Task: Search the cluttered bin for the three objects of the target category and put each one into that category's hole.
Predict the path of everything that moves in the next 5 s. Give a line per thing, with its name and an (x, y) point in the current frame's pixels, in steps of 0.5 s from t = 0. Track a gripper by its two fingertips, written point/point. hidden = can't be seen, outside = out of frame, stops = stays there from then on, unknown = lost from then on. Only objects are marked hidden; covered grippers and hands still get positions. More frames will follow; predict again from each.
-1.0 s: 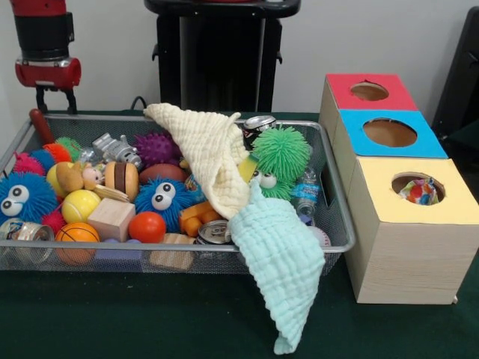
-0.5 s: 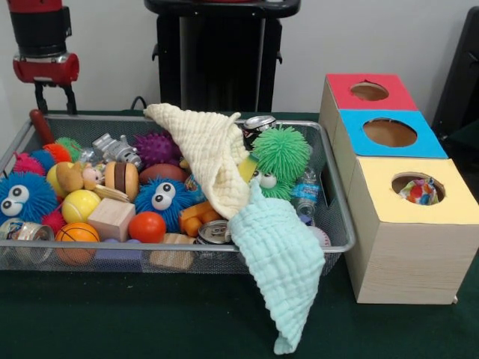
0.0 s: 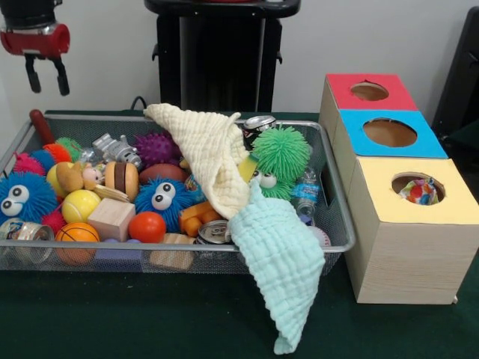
gripper: (56, 93)/(35, 91) (20, 77)/outside (24, 83)/outside (61, 100)/(33, 101) (87, 124)/(59, 126) (85, 137)/(58, 138) (78, 140)/(51, 140) (78, 140)/(51, 140) (74, 141)/(47, 141) (55, 148)/(28, 147) (61, 165)/(36, 165)

